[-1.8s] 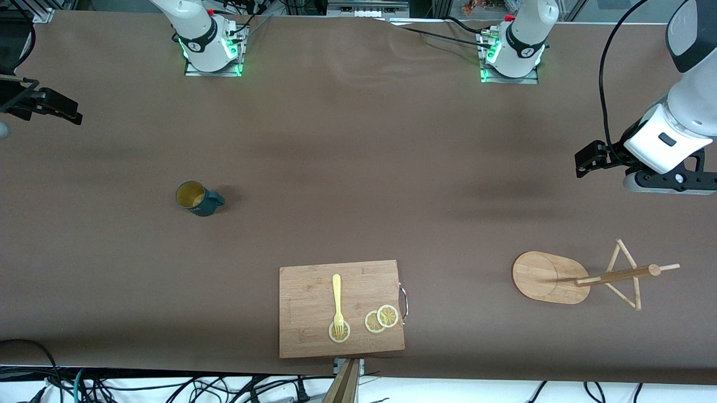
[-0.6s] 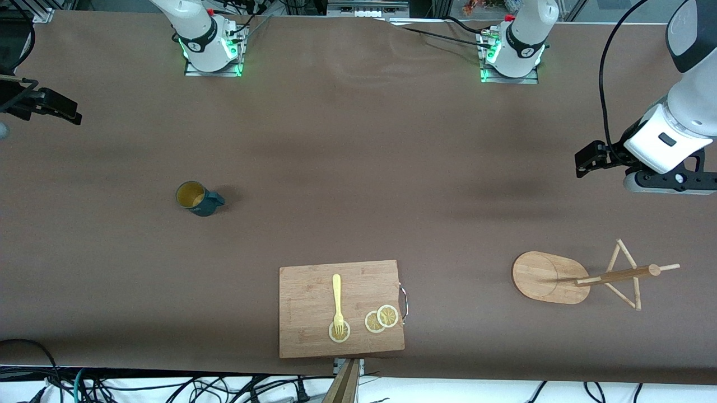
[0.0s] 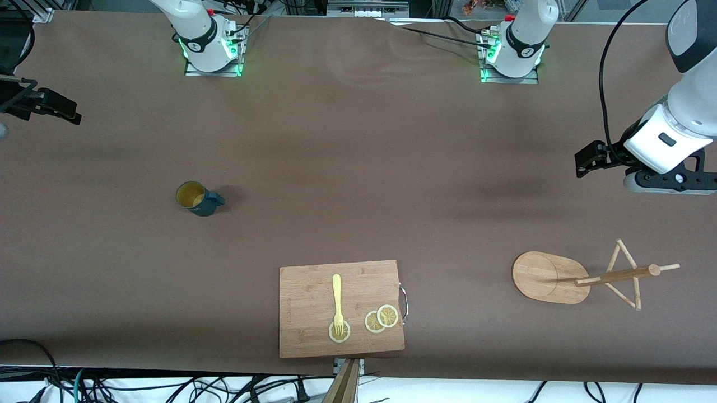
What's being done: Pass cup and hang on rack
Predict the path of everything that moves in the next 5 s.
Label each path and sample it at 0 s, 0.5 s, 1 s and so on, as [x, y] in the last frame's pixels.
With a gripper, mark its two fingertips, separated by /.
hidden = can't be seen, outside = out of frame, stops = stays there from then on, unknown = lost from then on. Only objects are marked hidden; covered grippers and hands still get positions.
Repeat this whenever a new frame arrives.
teal cup with yellow interior: [198, 198] [198, 198] [198, 198] [198, 198] [198, 198] [198, 198] [198, 198] [199, 199] [203, 204] [223, 206] [297, 203]
robot's right gripper: [31, 116]/[77, 120] [31, 116]/[76, 120] [37, 131]/[82, 136] [70, 162]/[109, 165] [111, 189]/[144, 192] [144, 193]/[175, 198] [156, 193]/[185, 198] [164, 195]/[189, 199] [180, 198]/[184, 199] [193, 209]/[195, 209] [276, 206]/[277, 206]

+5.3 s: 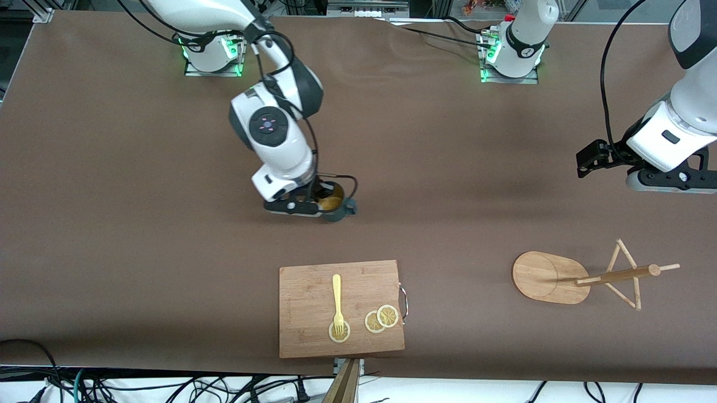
teal cup with yellow interior: [335, 201] [384, 188] [398, 178] [404, 177] stops
robot's left gripper: [580, 173]/[626, 175] [580, 173]/[625, 175] [580, 173]/[625, 175] [576, 172]/[621, 175] [553, 165]/[598, 170] [548, 157]/[592, 163] [540, 152]/[579, 168] [514, 149]/[539, 173] [483, 153]/[491, 184] [451, 150]/[454, 181] [434, 158]/[436, 186]
robot's right gripper: [315, 201]/[316, 201] [369, 188]/[371, 188] [385, 175]/[387, 175] [387, 177]/[394, 177] [375, 178]/[406, 177] [291, 199]/[328, 193] [187, 207]/[227, 199] [84, 187]/[128, 184] outside/[48, 142] outside/[40, 126] outside/[47, 122]

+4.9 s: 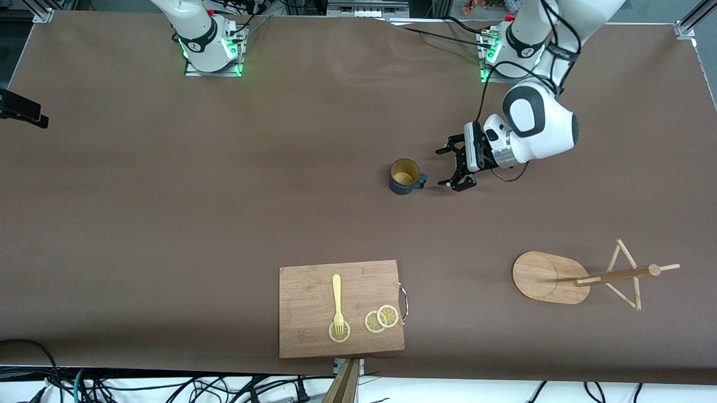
teal cup with yellow interior: [406, 177] [406, 177] [405, 177] [403, 178] [412, 181] [441, 183] [471, 186] [510, 176] [547, 179] [572, 197] [588, 207]
robot's left gripper: [438, 155]/[440, 183] [429, 164]/[432, 191] [421, 169]/[424, 194] [412, 177]/[413, 185] [419, 179]/[419, 186] [436, 181]/[437, 188] [479, 179]/[479, 186] [519, 165]/[517, 171] [556, 167]/[551, 172] [580, 184]/[573, 188] [599, 195]/[591, 197]

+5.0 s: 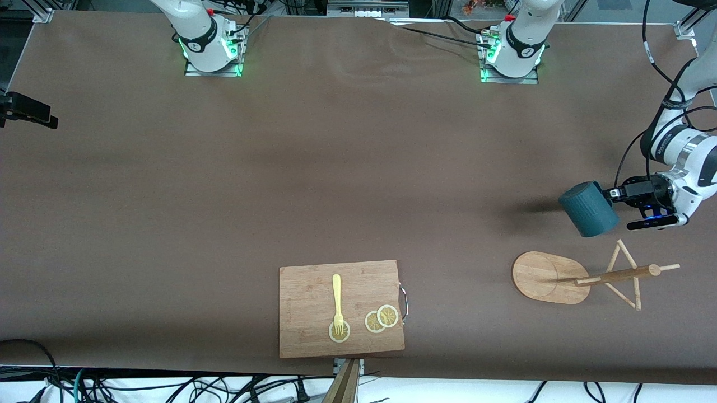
teal cup with yellow interior: [589, 208] [601, 217] [605, 226] [608, 231] [612, 236] [613, 240] [612, 244] stops
robot's left gripper: [600, 195]/[592, 197] [610, 203]/[603, 205] [614, 212]/[606, 213] [615, 220]/[607, 220] [621, 222]/[614, 222] [628, 227]/[621, 227] [630, 230]/[622, 230] [637, 231]/[614, 231] [636, 221]/[612, 222] [628, 208]/[631, 214] [594, 208]/[625, 217]

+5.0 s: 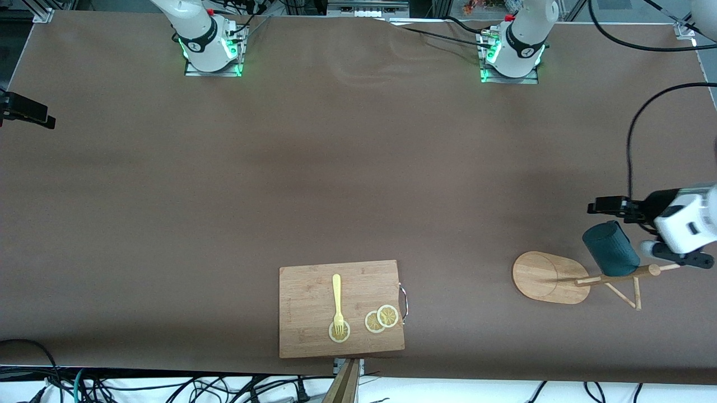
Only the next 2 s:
robot's left gripper: [590, 208]/[623, 217] [542, 206]/[583, 210] [542, 182]/[583, 185] [560, 178]/[603, 184] [570, 169]/[613, 172]

